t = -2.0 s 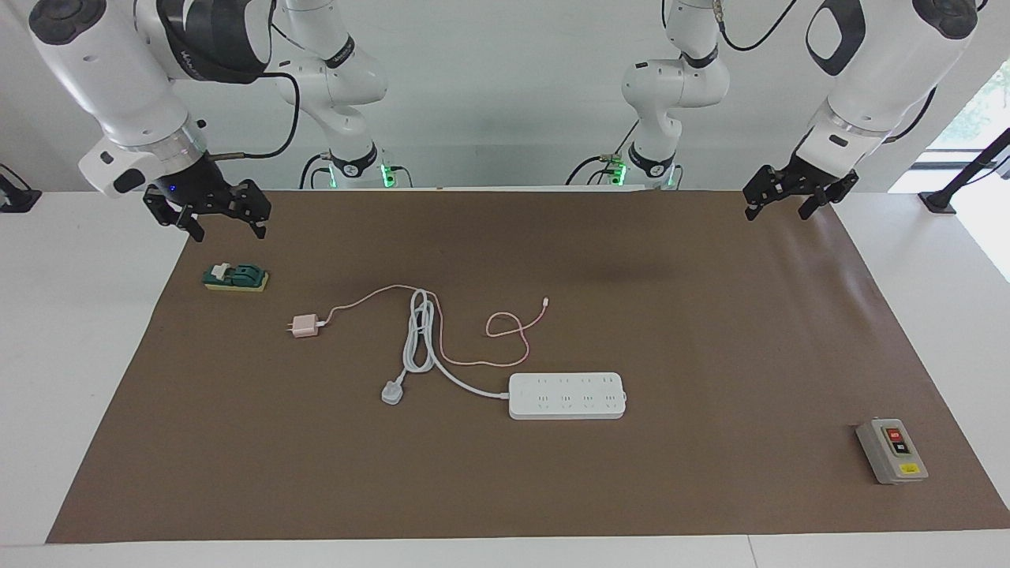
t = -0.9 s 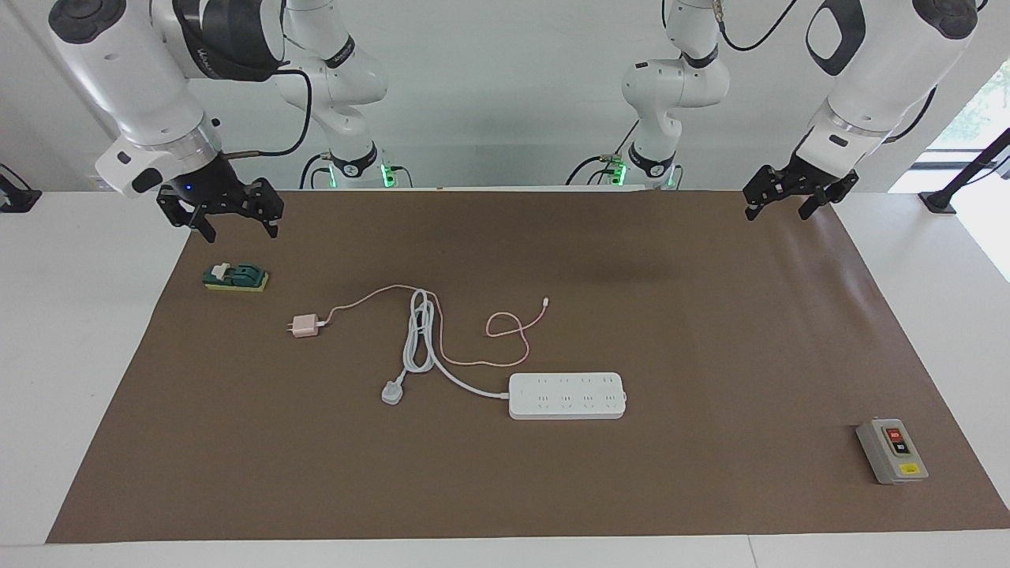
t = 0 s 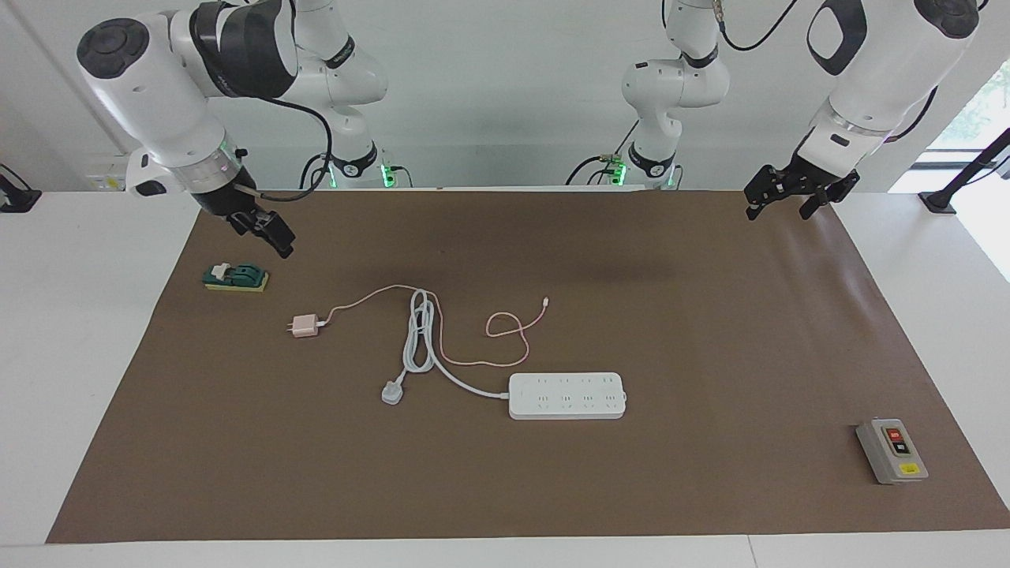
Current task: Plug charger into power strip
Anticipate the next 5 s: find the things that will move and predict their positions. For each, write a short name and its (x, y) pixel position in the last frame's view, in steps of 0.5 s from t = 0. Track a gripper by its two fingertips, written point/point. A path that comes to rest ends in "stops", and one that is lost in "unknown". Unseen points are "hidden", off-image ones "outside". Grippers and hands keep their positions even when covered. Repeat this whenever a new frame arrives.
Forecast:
pink charger with cable: (305, 325) (305, 325) (305, 325) (305, 325) (305, 325) (305, 325) (305, 325) (305, 325) (309, 321) (338, 311) (375, 305)
robot's left gripper: (756, 212)/(805, 211) (706, 199)/(743, 211) (643, 205)/(656, 231) (599, 250)/(598, 274) (570, 270)/(565, 292) (546, 258)/(539, 287) (538, 272)/(535, 301) stops
robot's right gripper: (254, 233)/(288, 260) (274, 251)/(289, 287) (281, 273)/(285, 310) (288, 298)/(291, 333) (291, 306)/(291, 340) (296, 309)/(295, 344) (301, 306)/(300, 341) (306, 311)/(306, 336) (307, 316)/(307, 333) (332, 309)/(333, 328) (395, 278)/(396, 298)

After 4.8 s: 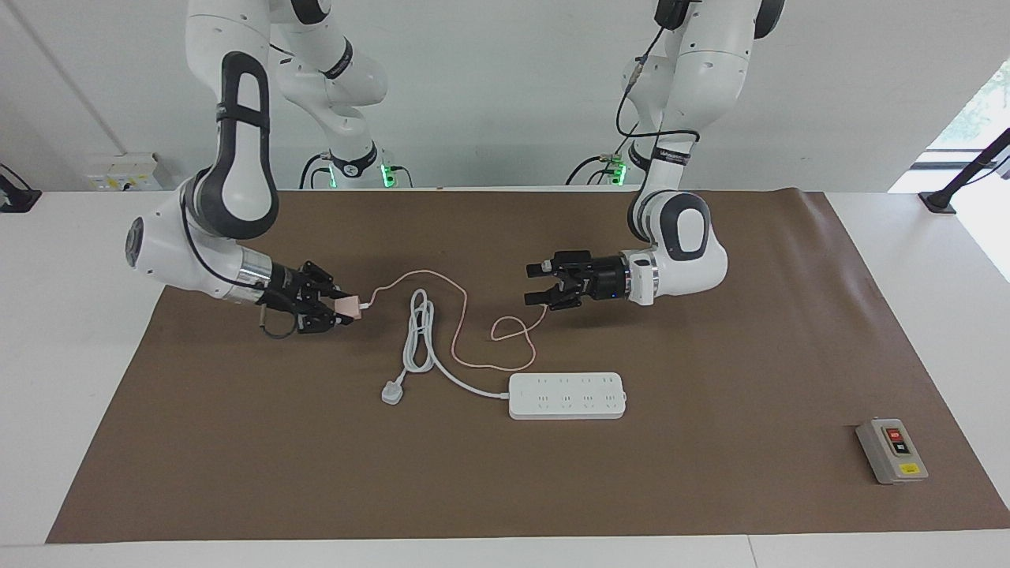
pink charger with cable: (347, 308) (416, 300) (483, 294) (503, 297) (523, 300) stops
robot's left gripper: (532, 274)/(529, 300) (535, 275)/(532, 302) (535, 275)/(531, 302) (533, 277)/(531, 304) (534, 280)/(531, 307) (530, 278)/(528, 306) (544, 293)/(538, 316) stops
robot's right gripper: (368, 289)/(369, 309) (428, 279)/(428, 299) (483, 285)/(482, 307) (515, 295)/(514, 317) (520, 292)/(519, 314) stops

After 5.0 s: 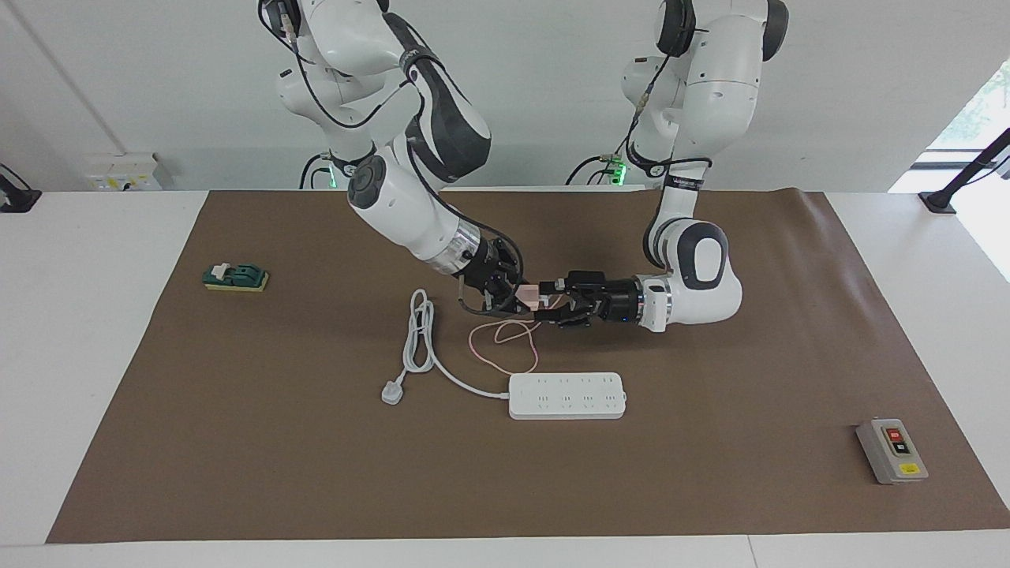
pink charger with cable: (529, 295) (528, 295) (527, 295) (540, 303) (570, 317) (638, 300) (667, 296) (664, 299) (659, 303) (673, 314) (661, 335)
robot's left gripper: (544, 289)/(537, 315) (535, 299)/(533, 309) (535, 299)/(533, 308) (543, 304)/(541, 313) (594, 319)/(597, 325) (658, 297)/(668, 297) (676, 302)/(688, 300) (666, 303)/(676, 297) (668, 309)/(679, 303) (686, 320)/(694, 311) (681, 333)/(683, 319)
robot's right gripper: (524, 289)/(524, 310) (524, 288)/(524, 309) (524, 288)/(524, 310) (508, 277)/(507, 320) (426, 268)/(444, 304) (314, 258)/(352, 279) (269, 228)/(316, 239) (259, 222)/(307, 232) (253, 216)/(303, 224) (241, 216)/(290, 226) (227, 226)/(280, 227)

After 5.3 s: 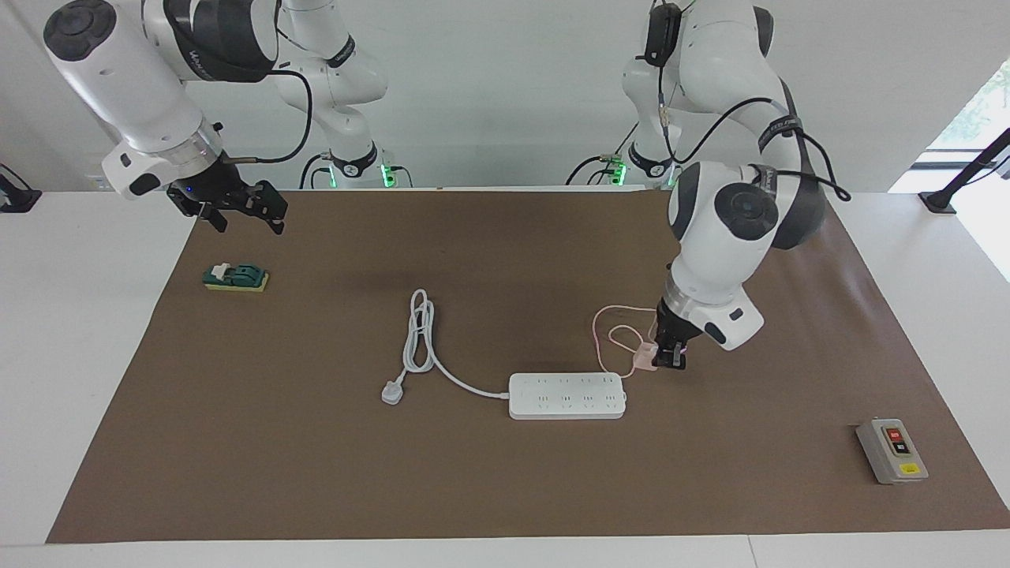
pink charger with cable: (645, 357) (635, 369) (623, 368) (619, 375) (617, 376) (612, 373) (609, 368) stops
robot's left gripper: (660, 363)/(659, 348) (649, 376)/(647, 360) (636, 376)/(635, 360) (631, 382)/(631, 367) (629, 382)/(628, 368) (623, 379)/(622, 364) (621, 375)/(621, 360) stops

